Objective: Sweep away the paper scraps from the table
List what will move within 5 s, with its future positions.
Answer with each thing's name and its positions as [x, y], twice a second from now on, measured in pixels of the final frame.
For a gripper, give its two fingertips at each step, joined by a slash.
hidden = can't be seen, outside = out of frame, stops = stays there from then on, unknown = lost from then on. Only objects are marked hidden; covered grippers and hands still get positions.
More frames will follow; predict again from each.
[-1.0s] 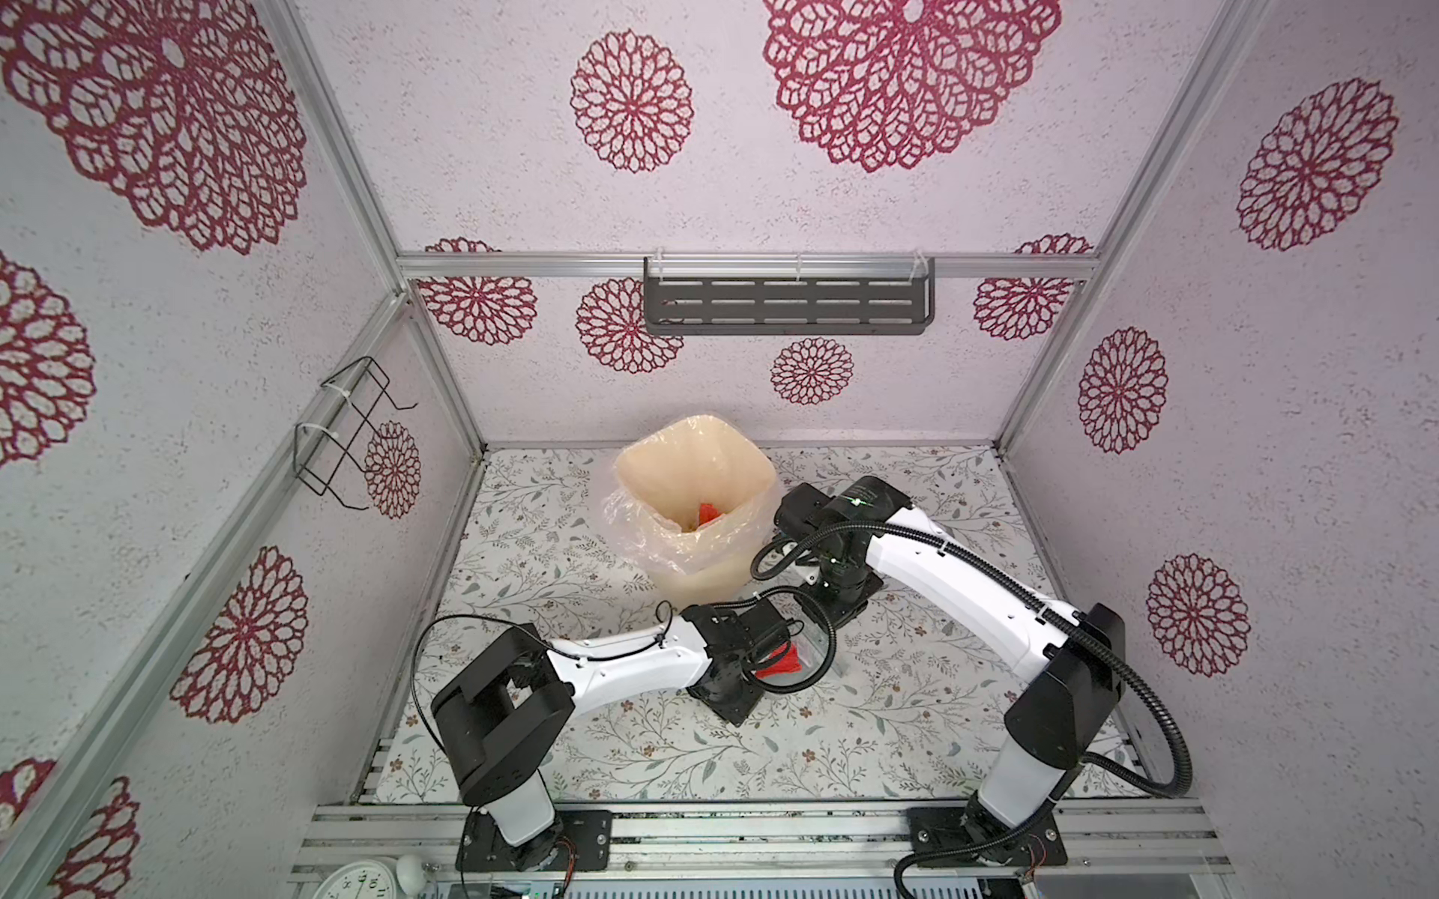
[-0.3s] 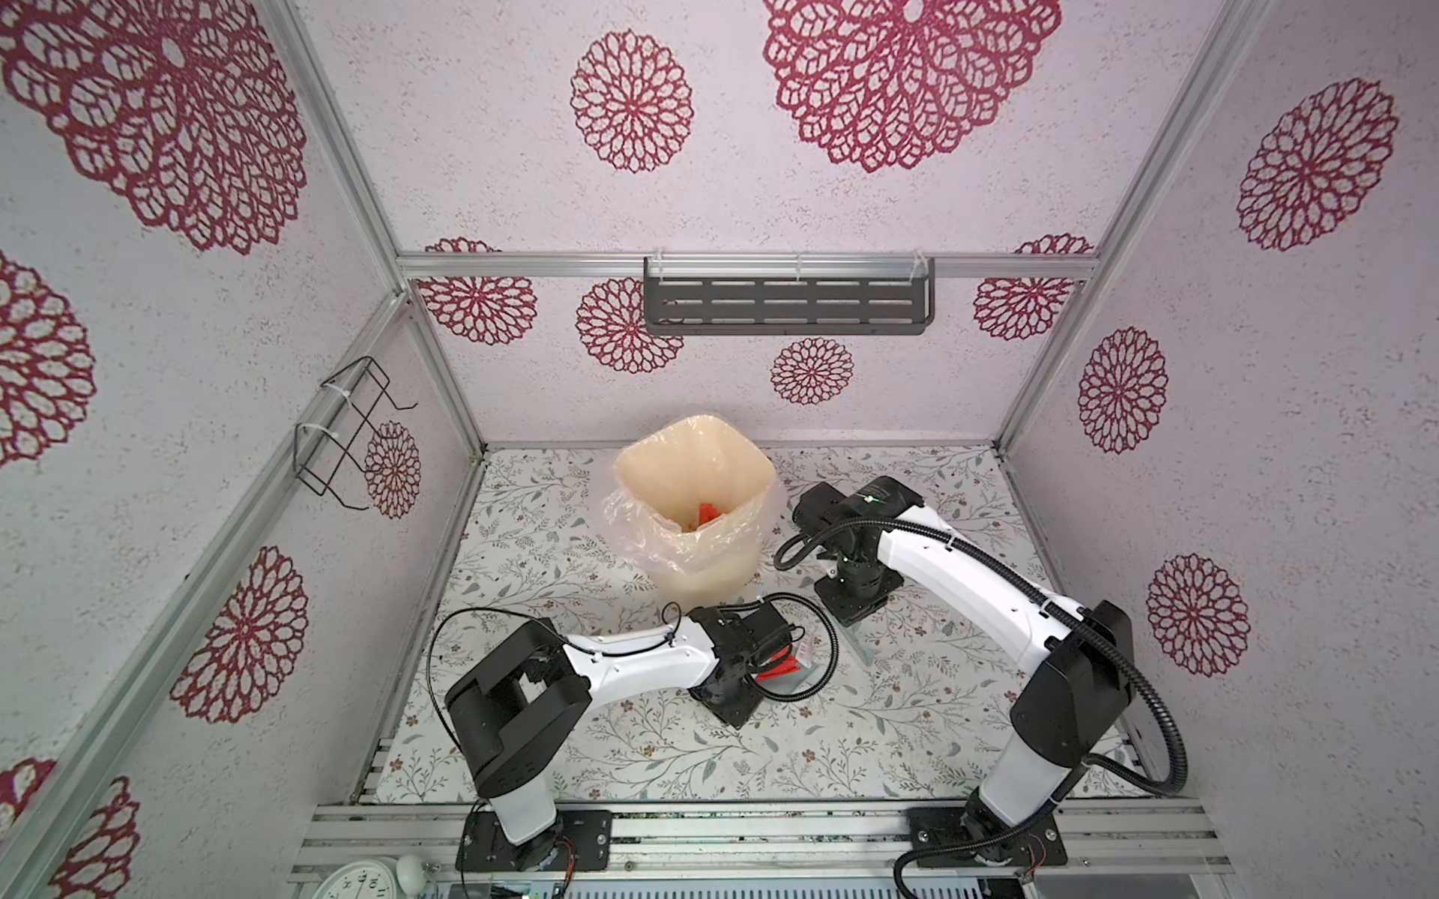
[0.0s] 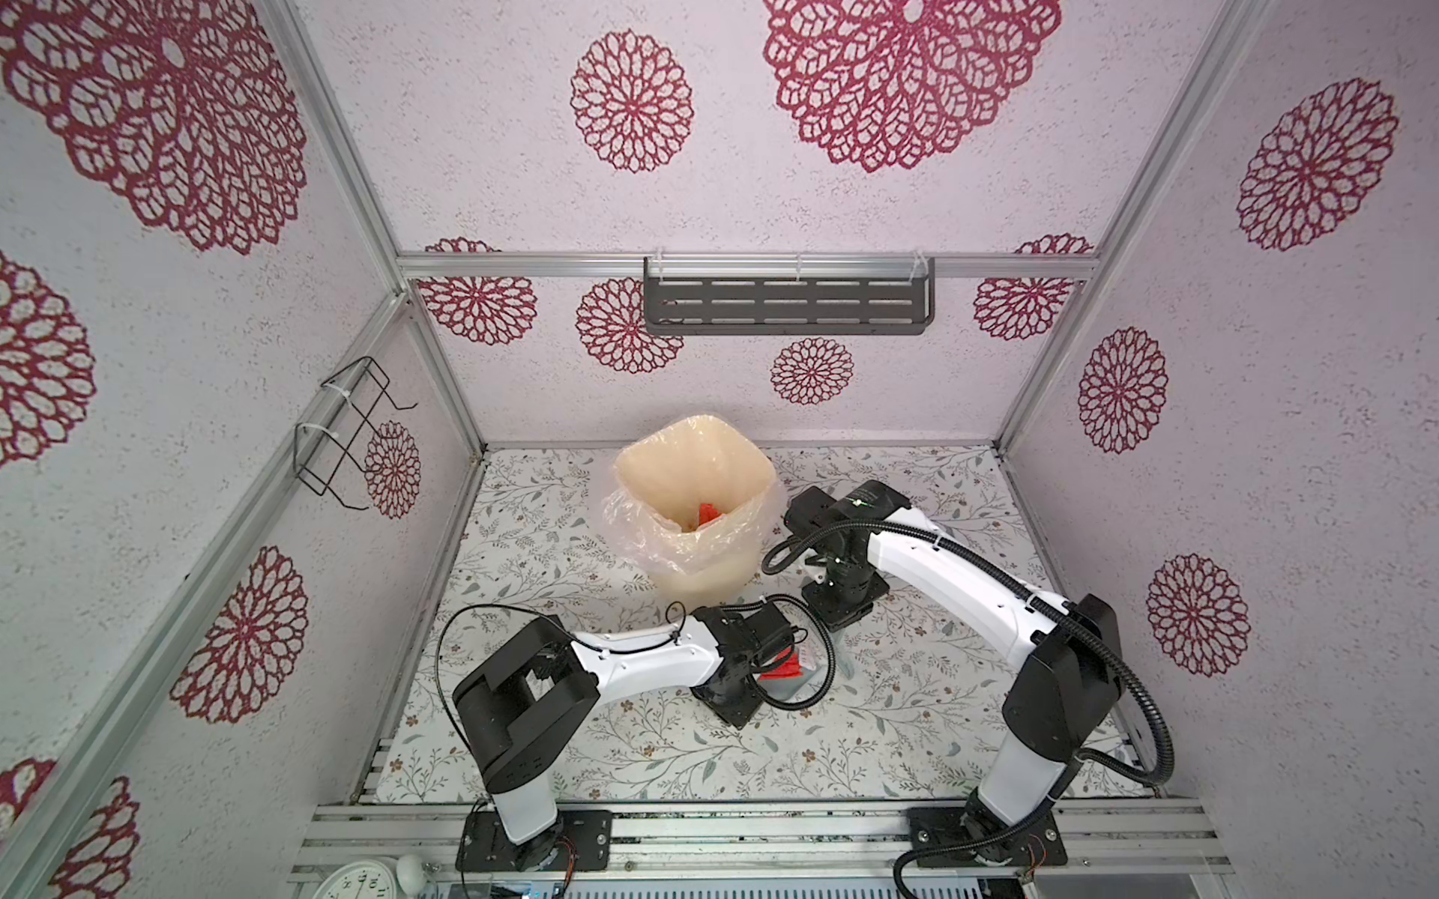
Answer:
light blue dustpan: [780, 659] [780, 665] [785, 670] [794, 674] [762, 616] [731, 557] [645, 483] [630, 459] [645, 465] hidden hidden
light blue hand brush: [836, 638] [827, 635] [840, 631] [868, 627] [862, 626] [857, 625] [852, 620] [845, 625] [848, 625] [852, 636] [855, 638]
red paper scrap: [780, 665] [782, 675] [790, 678] [803, 676] [769, 631] [735, 584] [657, 501] [627, 470] [636, 474] hidden [706, 508]
white paper scrap: [803, 659] [804, 670] [812, 674] [823, 674] [793, 622] [762, 569] [672, 486] [645, 459] [652, 465] hidden hidden
robot's left gripper: [727, 707]/[737, 715] [730, 709]/[740, 718] [738, 708]/[747, 717] [745, 708]/[755, 718] [747, 694]/[760, 706] [677, 634]/[692, 642] [607, 557]/[624, 560] [582, 517]/[598, 521] [576, 498]/[589, 507] [598, 467]/[605, 480] [600, 461]/[601, 475]
robot's right gripper: [834, 626]/[840, 623] [819, 627]/[824, 624] [837, 611]/[842, 607] [878, 606]/[884, 604] [881, 619]/[888, 618] [877, 619]/[883, 618] [873, 616]/[880, 615] [869, 615]/[875, 615] [872, 613]/[878, 612] [873, 620]/[880, 620] [880, 622]/[886, 622]

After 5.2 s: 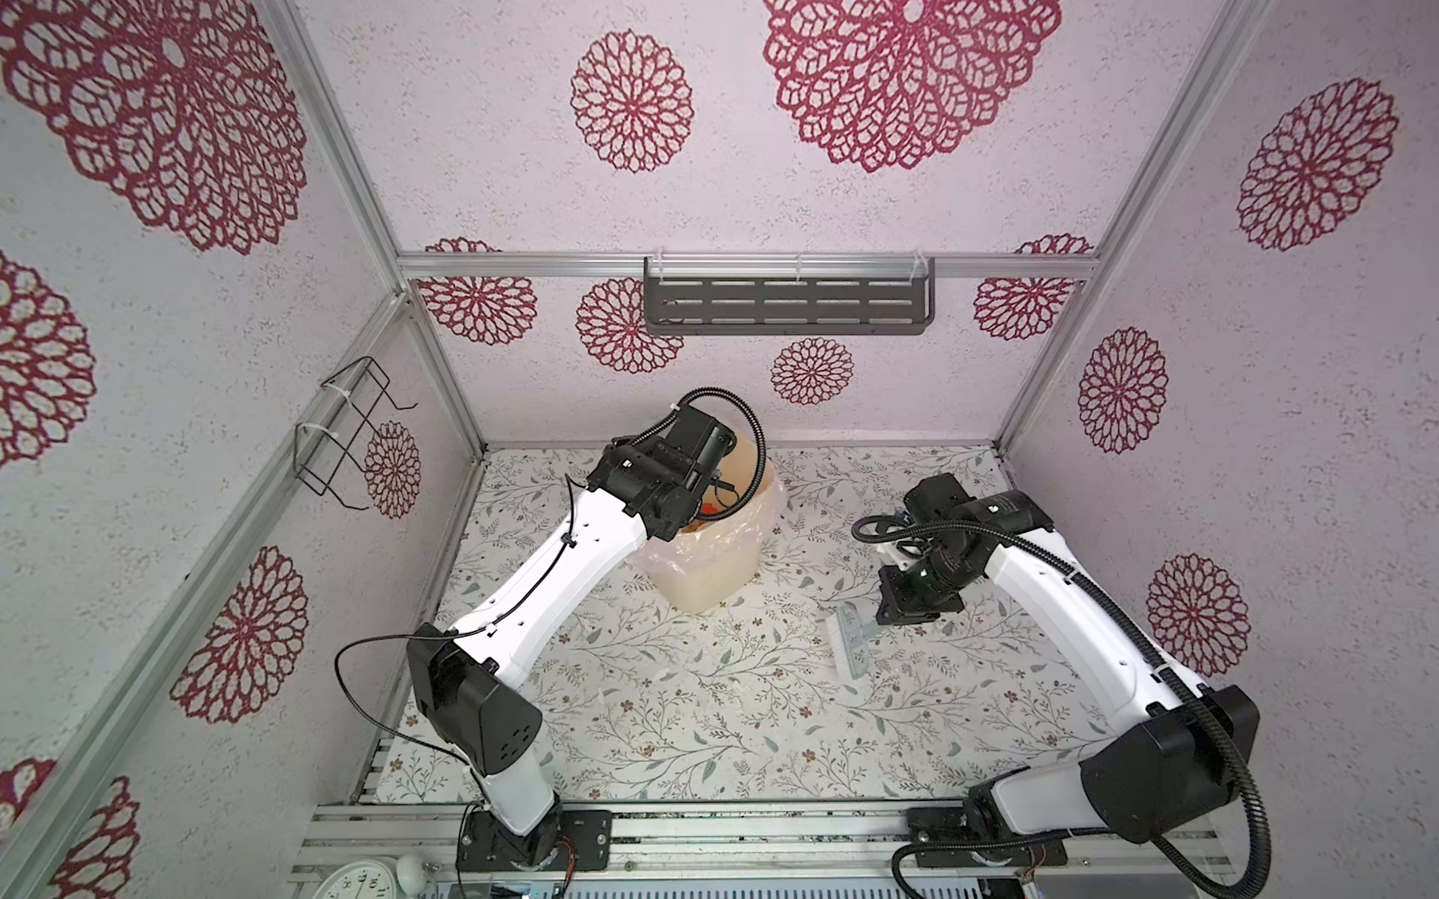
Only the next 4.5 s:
light blue dustpan: hidden hidden [680, 407] [598, 433] [509, 511] [512, 574] hidden hidden hidden [573, 629]
light blue hand brush: [857, 638] [861, 631] [879, 602] [907, 581] [923, 594] [903, 597] stops
robot's left gripper: [608, 452]/[608, 466] [615, 447]/[614, 461] [623, 429]/[632, 442] [546, 511]/[564, 515] [499, 593]/[517, 590] [530, 647]/[545, 641] [574, 676]/[586, 669] [579, 683]/[602, 666] [547, 606]/[605, 581] [498, 575]/[560, 559]
robot's right gripper: [880, 620]/[886, 620] [881, 621]/[887, 620] [906, 579]/[912, 580] [943, 571]/[948, 575] [946, 608]/[959, 624] [943, 602]/[976, 633] [934, 577]/[976, 603] [933, 570]/[983, 594] [939, 538]/[999, 555] [929, 566]/[988, 575]

